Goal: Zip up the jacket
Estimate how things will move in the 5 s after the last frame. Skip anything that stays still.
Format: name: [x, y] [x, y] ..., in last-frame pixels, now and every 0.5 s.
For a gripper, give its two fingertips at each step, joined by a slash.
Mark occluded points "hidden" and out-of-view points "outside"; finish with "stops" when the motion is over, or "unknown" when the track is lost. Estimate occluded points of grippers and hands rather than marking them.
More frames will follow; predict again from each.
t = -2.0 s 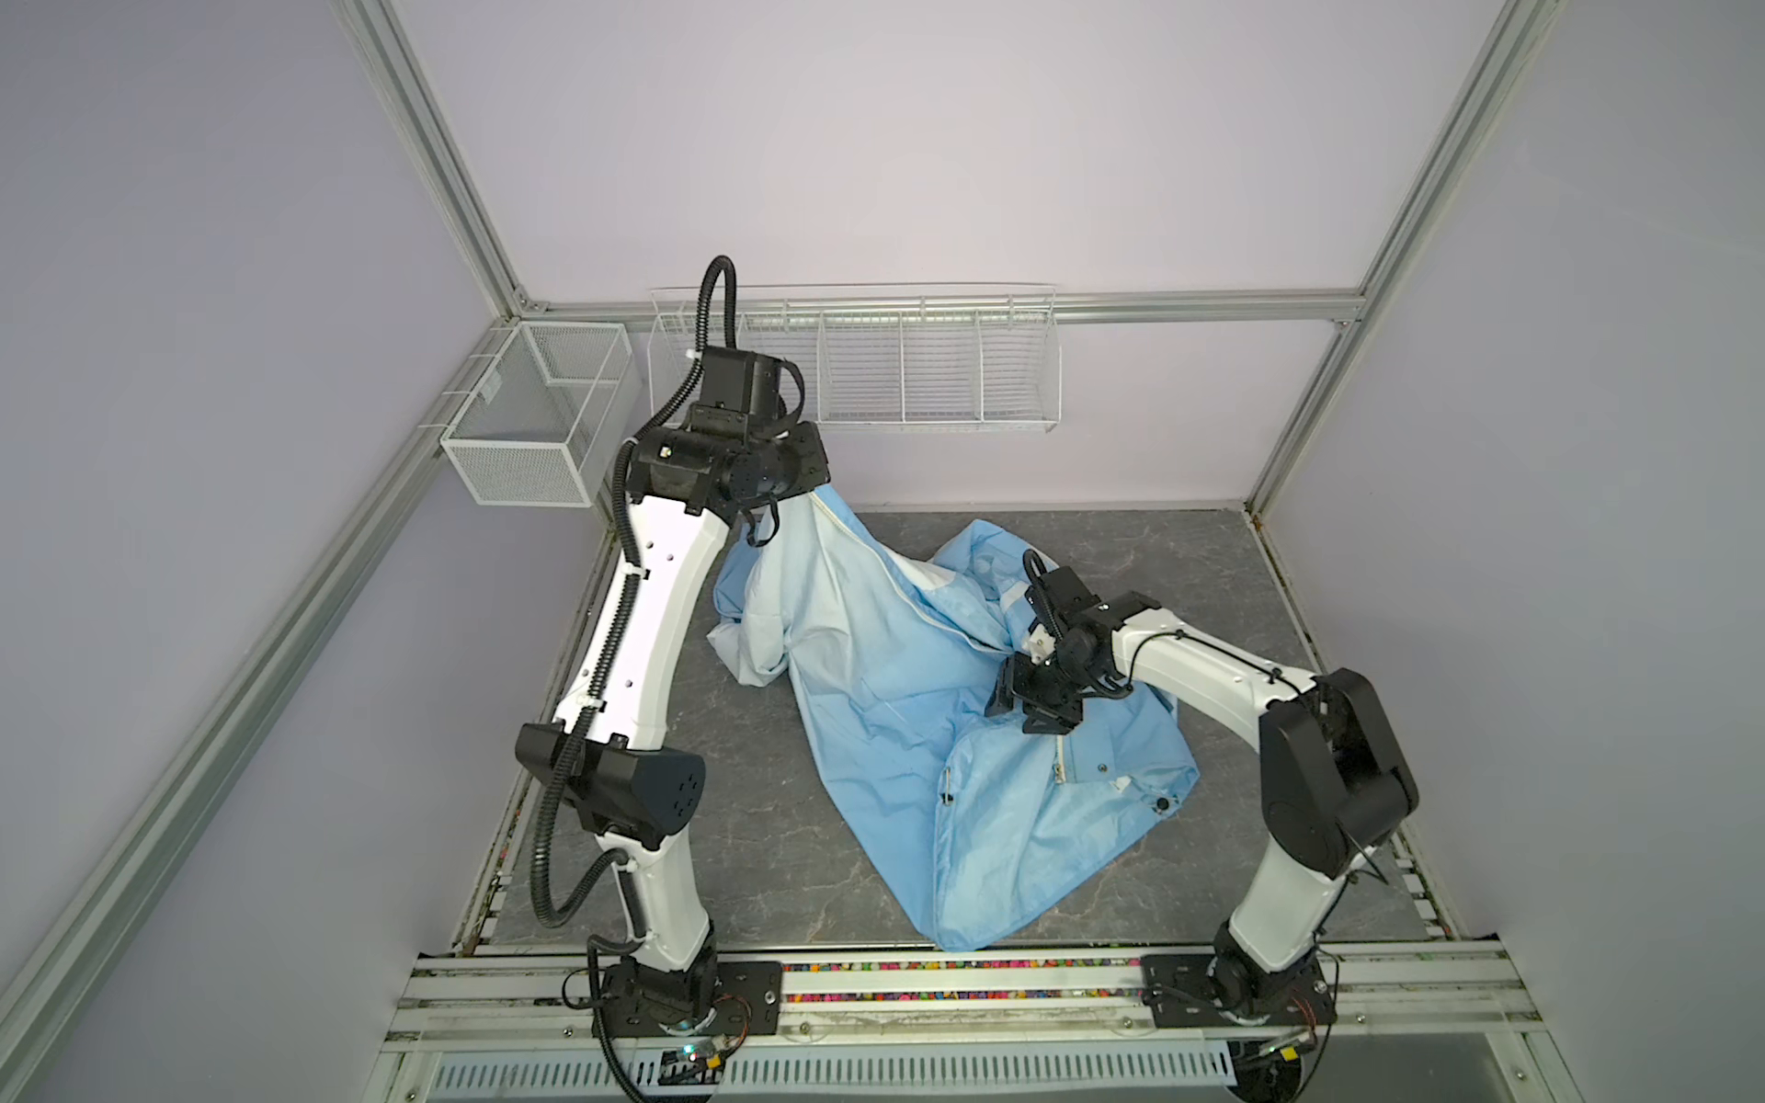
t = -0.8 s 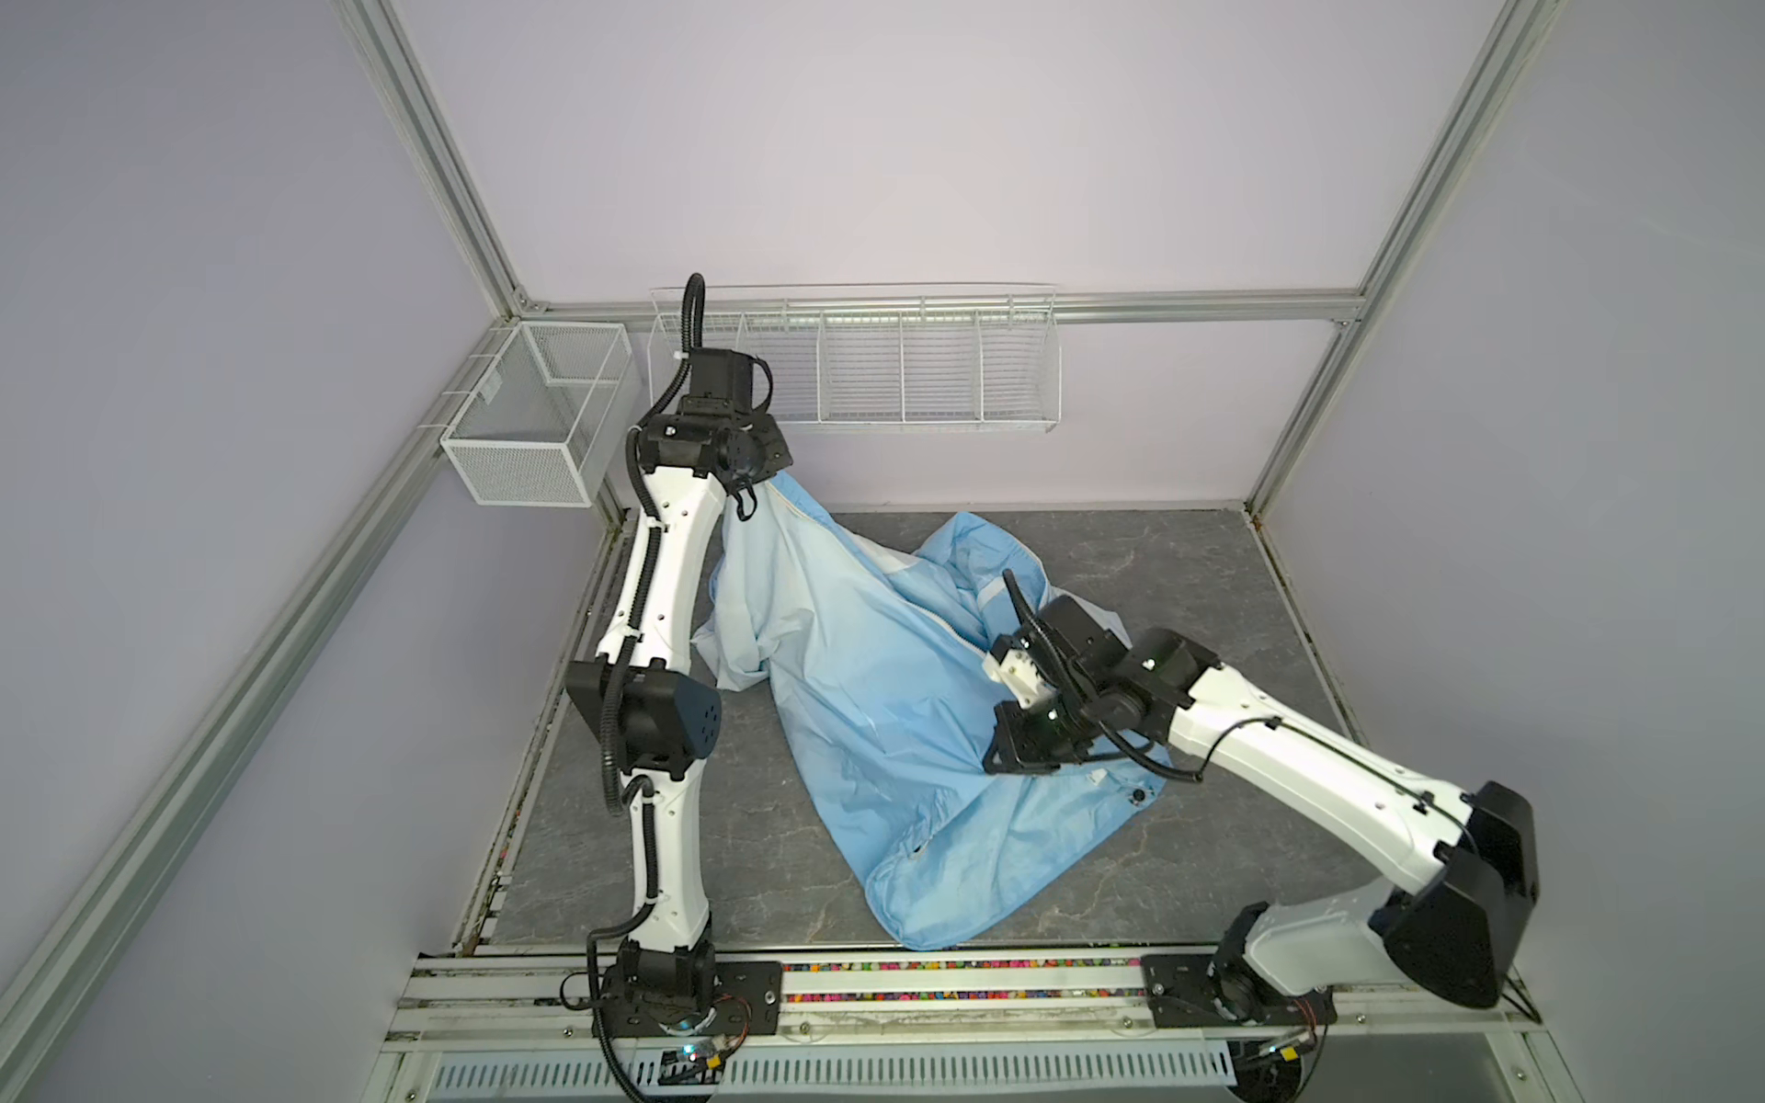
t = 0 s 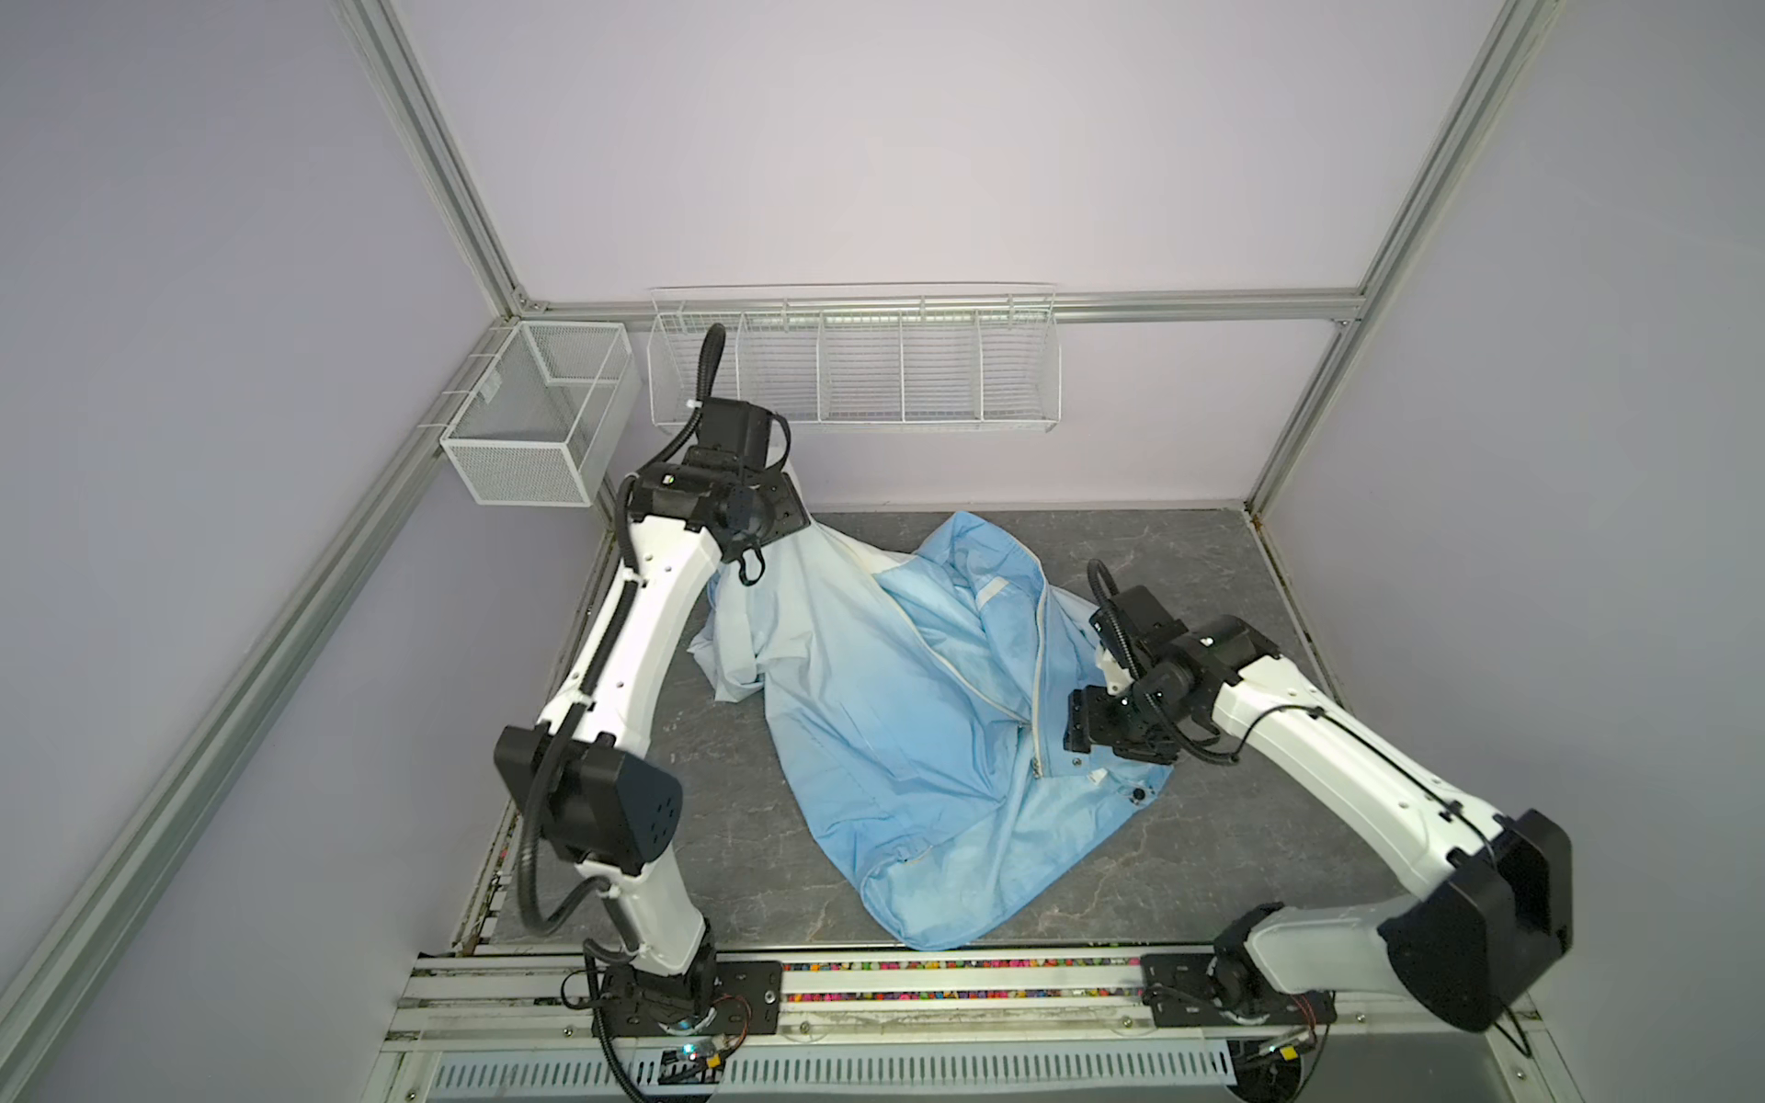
light blue jacket: [927, 714] [925, 702] [911, 689] [881, 654] [874, 654] stops
robot's left gripper: [751, 535]/[796, 514] [789, 742]/[826, 718] [785, 682]/[813, 664] [750, 633]/[781, 611] [766, 695]/[796, 659] [752, 747]/[780, 707] [755, 736]/[785, 699] [762, 746]/[792, 710] [755, 756]/[785, 718] [749, 767]/[779, 729] [741, 771]/[770, 730]
robot's right gripper: [1067, 745]/[1121, 753] [1074, 731]/[1123, 738] [1029, 745]/[1071, 754] [974, 706]/[1012, 723] [968, 673]/[1001, 684] [911, 695]/[939, 712] [901, 670]/[924, 687] [914, 667]/[930, 680] [922, 667]/[936, 679] [919, 668]/[922, 671] [909, 685]/[911, 687]

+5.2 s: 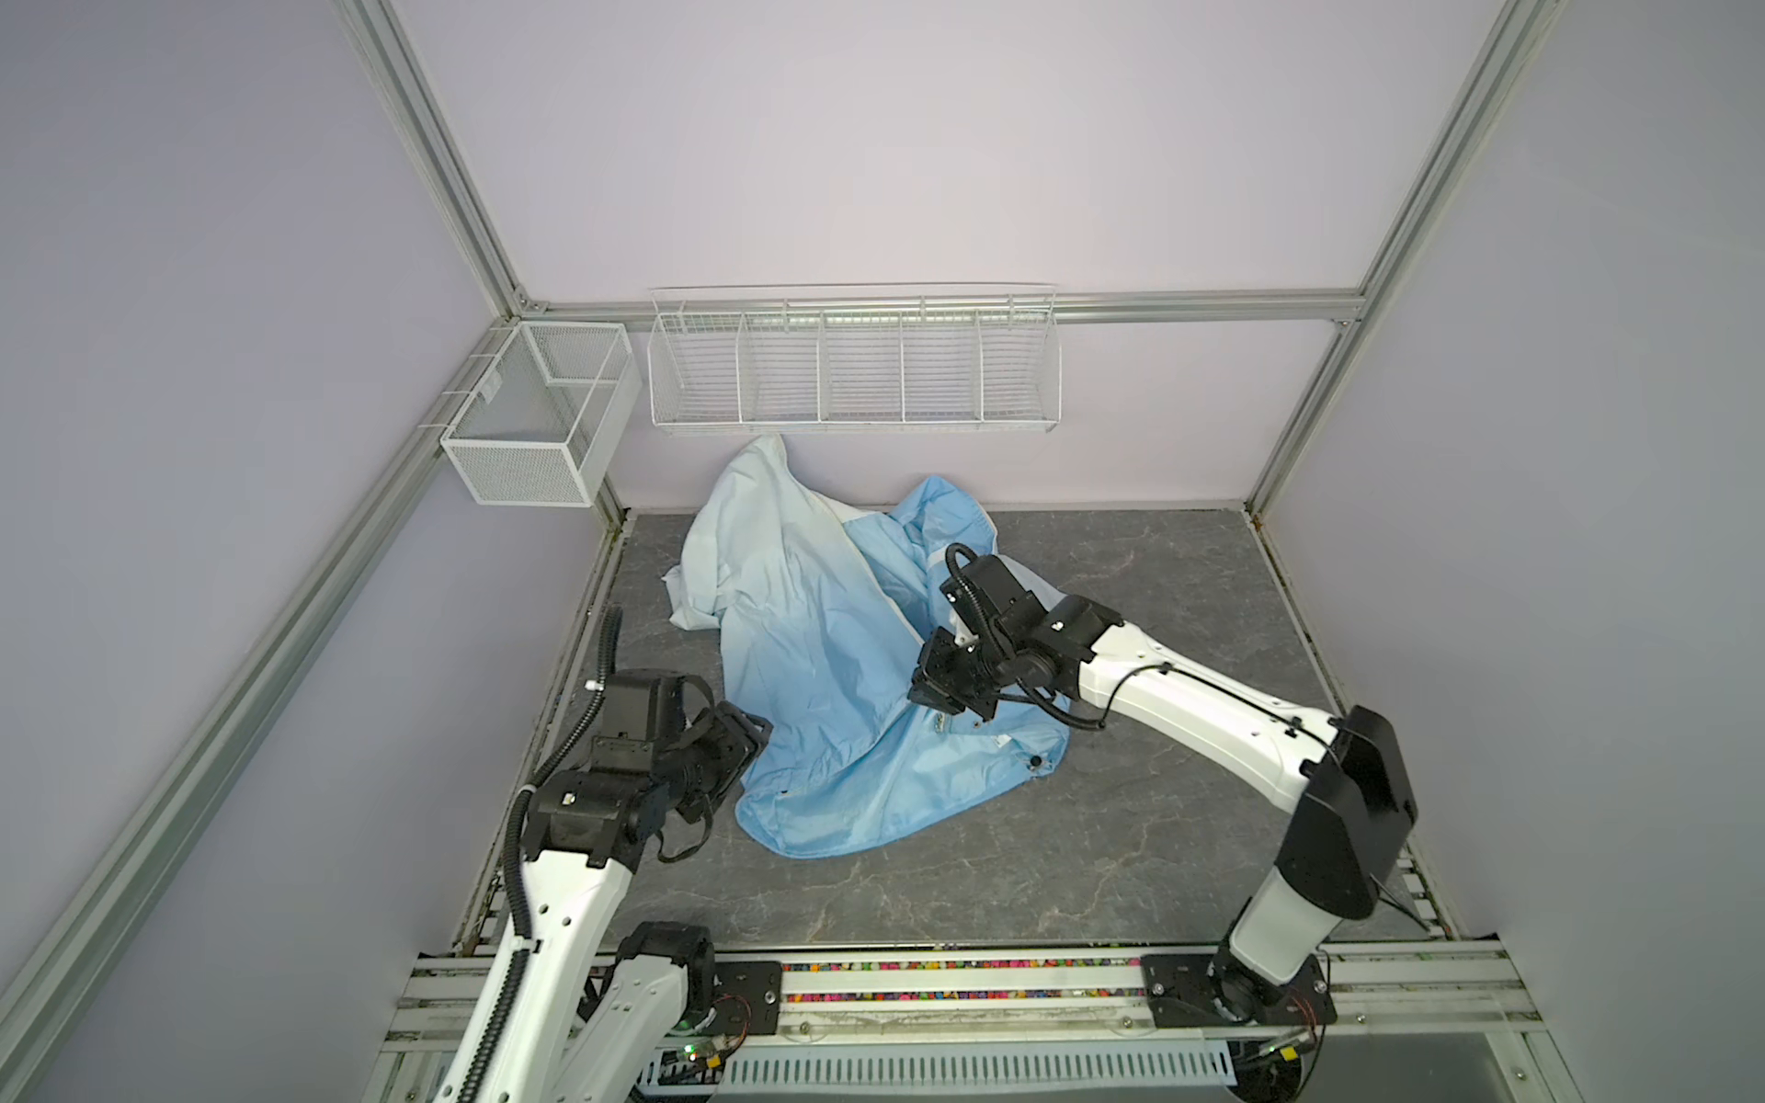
robot's left gripper: [738, 767]/[768, 726] [743, 748]/[770, 708] [880, 806]/[911, 764] [851, 798]/[861, 769] [789, 757]/[795, 735] [764, 715]/[781, 686] [809, 770]/[834, 734] [830, 812]/[853, 772] [821, 816]/[841, 774] [821, 816]/[841, 774] [837, 811]/[854, 764]
robot's right gripper: [910, 695]/[912, 696] [939, 787]/[969, 800] [981, 716]/[1017, 731] [989, 722]/[1012, 733] [1014, 721]/[1034, 733] [999, 682]/[1029, 696] [920, 713]/[949, 725] [905, 743]/[931, 754] [894, 746]/[916, 756] [890, 761]/[901, 767] [884, 741]/[886, 742]

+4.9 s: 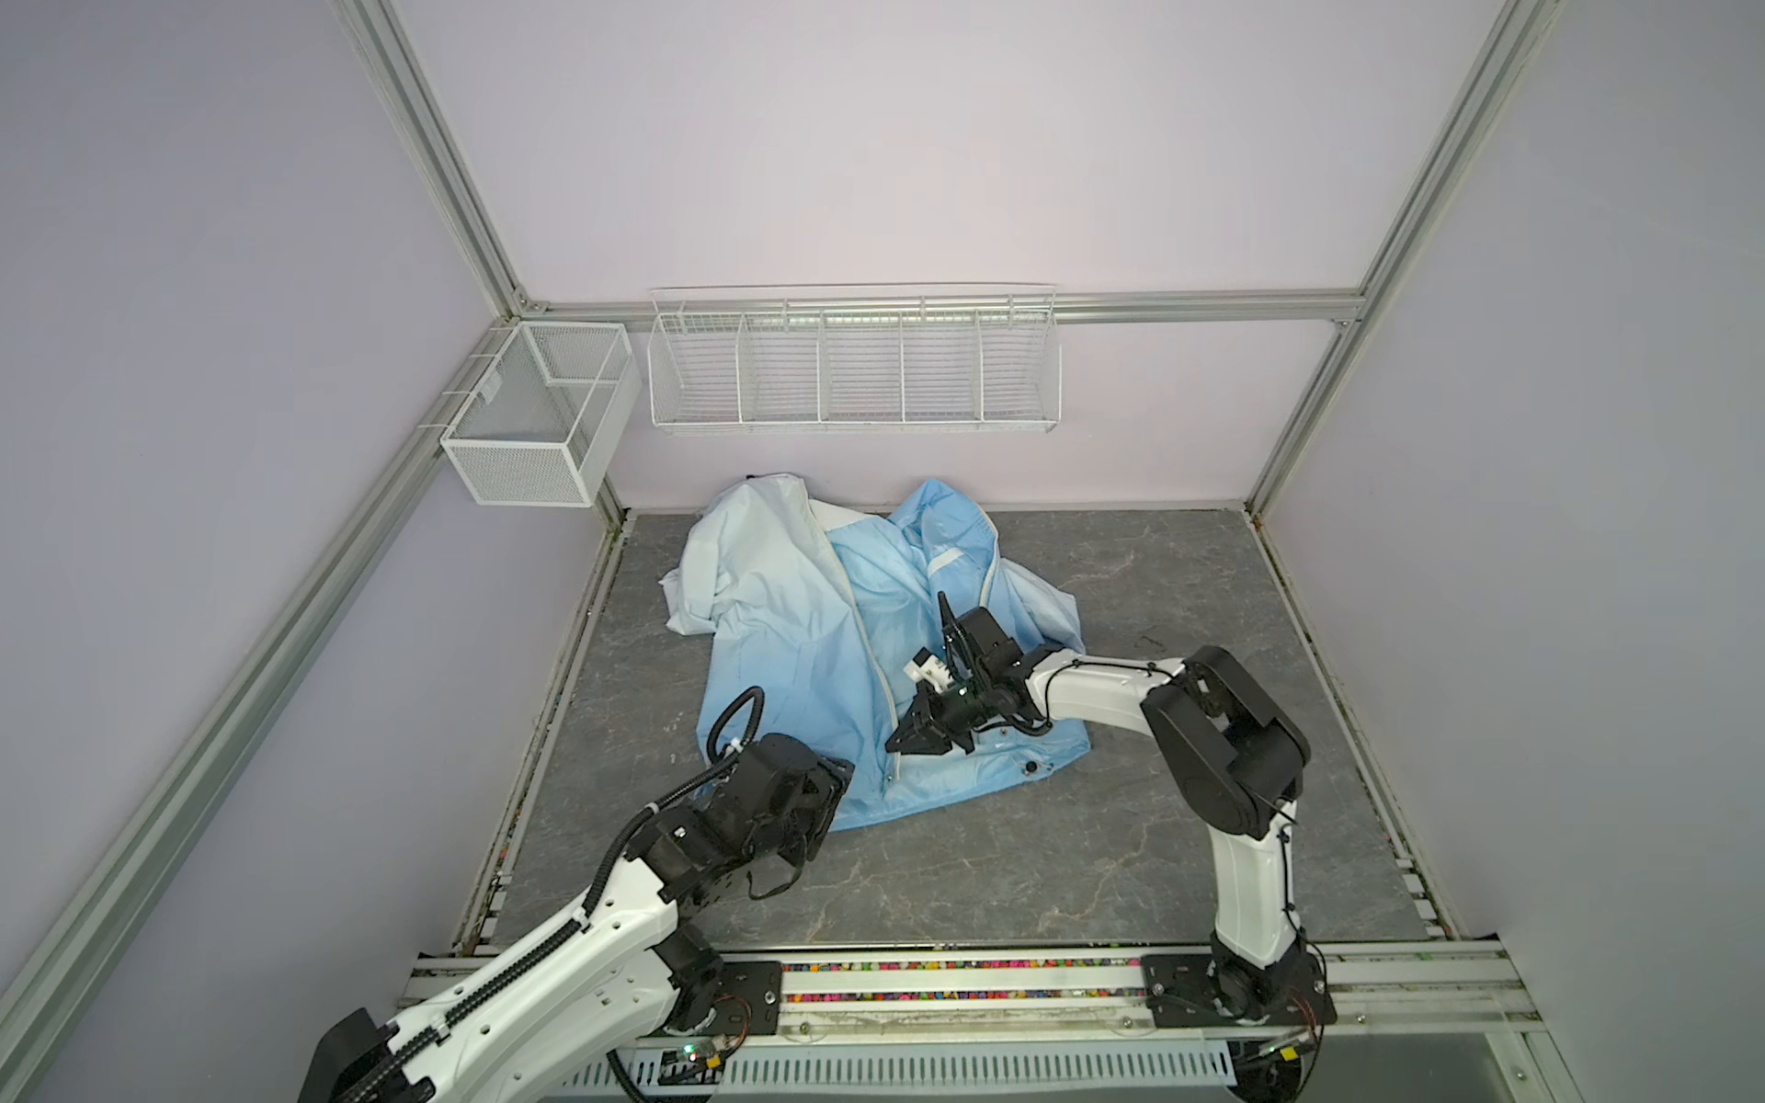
robot's left gripper: [830, 812]/[849, 767] [866, 808]/[878, 758] [893, 764]/[892, 711] [884, 706]/[877, 657] [858, 687]/[858, 652] [879, 684]/[883, 654] [894, 682]/[898, 663] [898, 688]/[903, 668] [916, 690]/[920, 677] [917, 690]/[920, 679] [931, 681]/[931, 679]
robot's right gripper: [886, 749]/[888, 750] [883, 732]/[885, 734] [878, 697]/[880, 698] [879, 676]/[880, 678] [883, 673]/[884, 675] [891, 668]/[892, 669] [896, 667]/[897, 669] [907, 666]/[908, 668] [912, 675]/[913, 676] stops

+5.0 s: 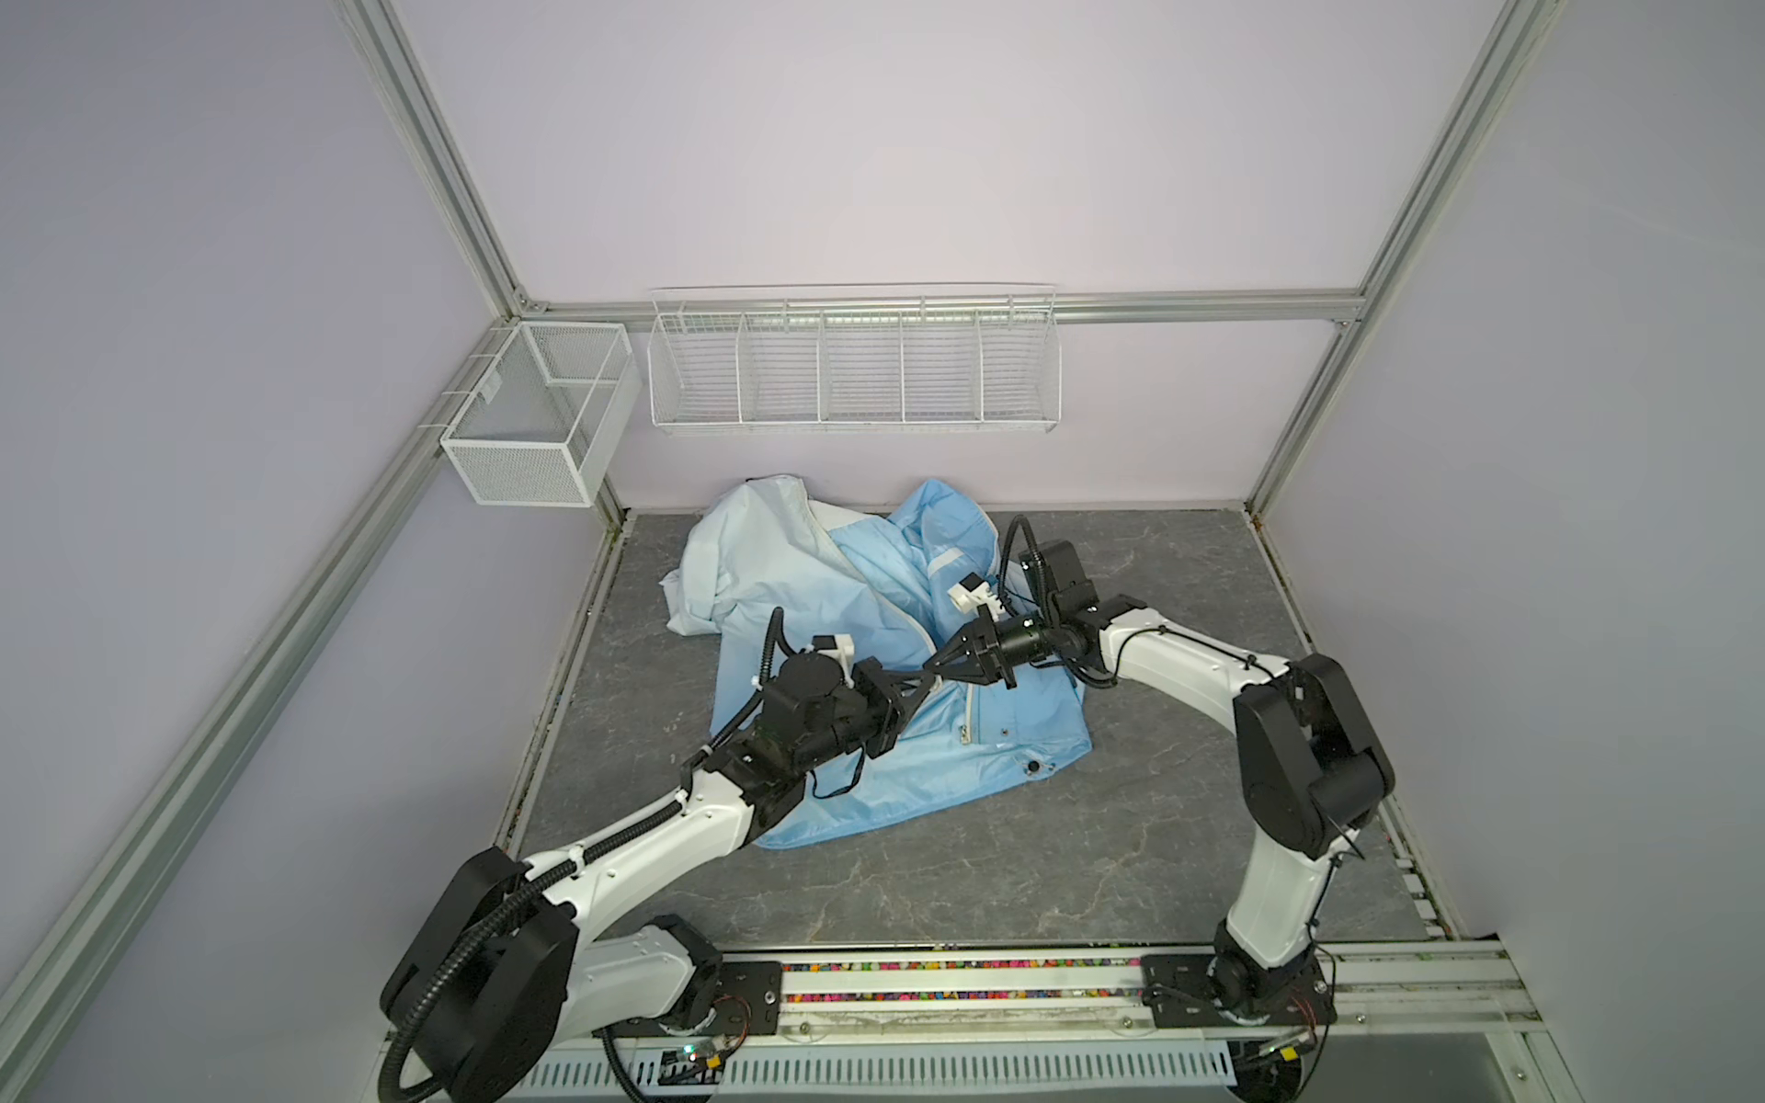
robot's right gripper: [923, 670]/[924, 672] [917, 661]/[929, 680] [903, 664]/[907, 673] [899, 663]/[900, 665] [903, 671]/[904, 673] [904, 671]/[905, 673] [908, 673]/[909, 674] [908, 674]/[909, 676] [912, 673]/[912, 675] [919, 674]/[930, 690] [975, 722]/[1005, 749]

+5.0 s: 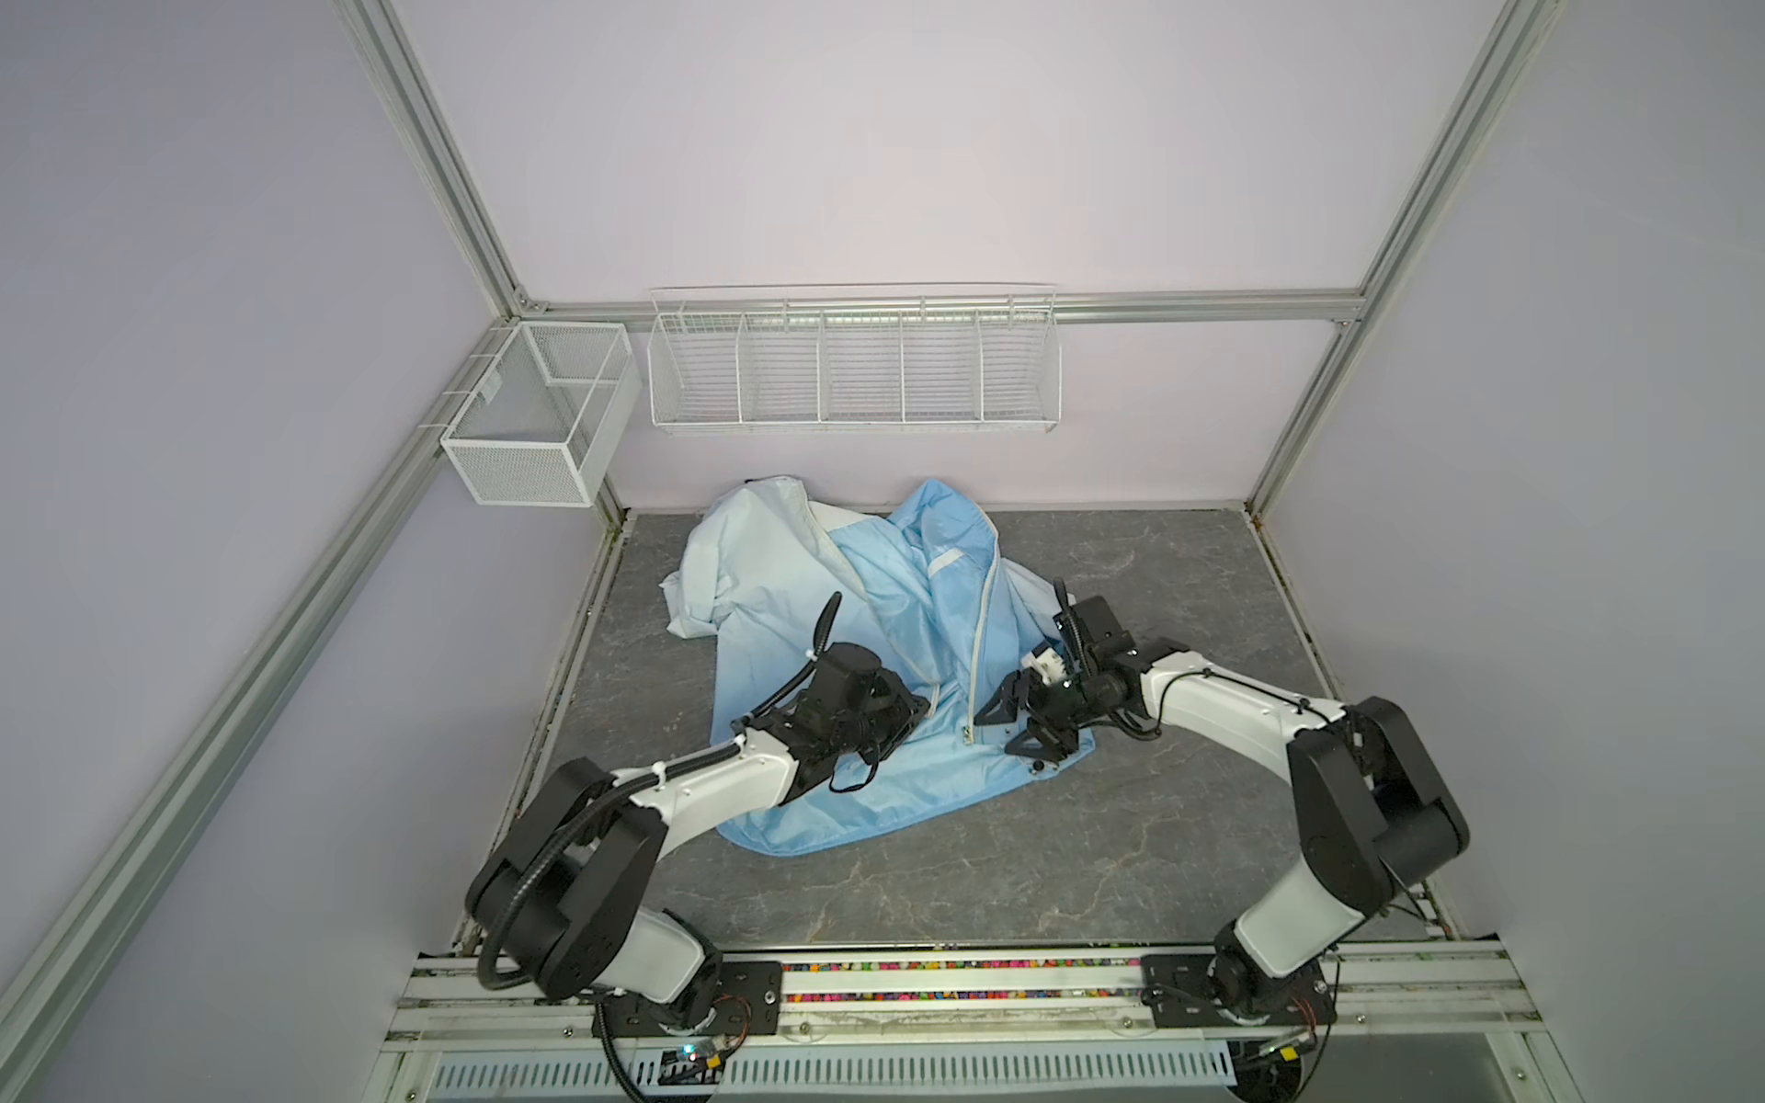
robot's right gripper: [975, 722]/[1005, 749] [974, 731]/[1002, 760] [964, 725]/[988, 753] [953, 708]/[985, 739] [955, 727]/[984, 761] [965, 721]/[988, 748] [974, 720]/[989, 738] [976, 722]/[983, 730] [975, 716]/[977, 718] [966, 685]/[968, 687] [980, 685]/[982, 688]

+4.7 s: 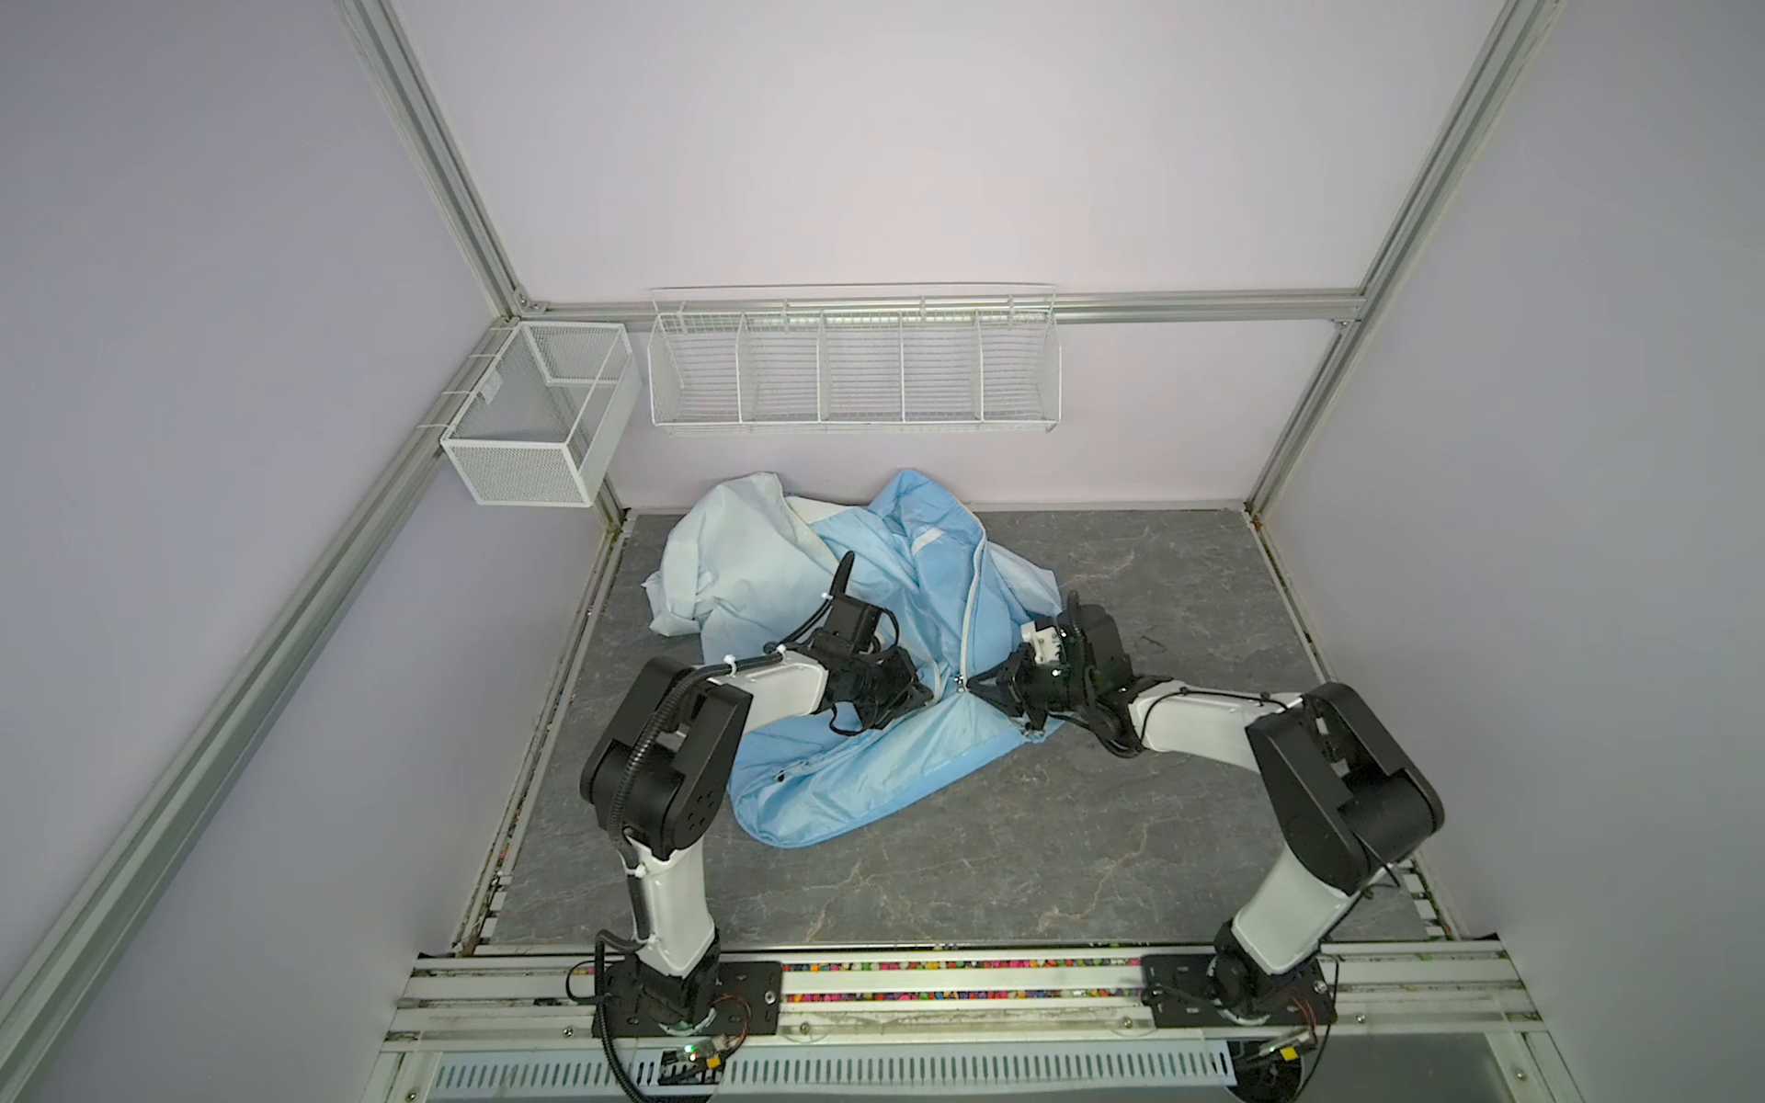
robot's left gripper: [928, 699]/[929, 698] [923, 708]/[924, 707] [917, 699]/[918, 698] [959, 654]/[961, 653] [963, 668]/[964, 666] [961, 664]/[962, 663] [960, 665]/[961, 664] [959, 669]/[960, 667] [957, 669]/[958, 668] [921, 652]/[922, 651] [915, 605]/[916, 604]
robot's right gripper: [967, 683]/[968, 686] [991, 679]/[993, 683] [987, 670]/[988, 672] [970, 646]/[971, 648] [951, 702]/[953, 704] [946, 692]/[951, 706] [941, 684]/[947, 701] [941, 686]/[945, 695] [942, 689]/[943, 691] [961, 655]/[961, 657] [965, 605]/[965, 607]

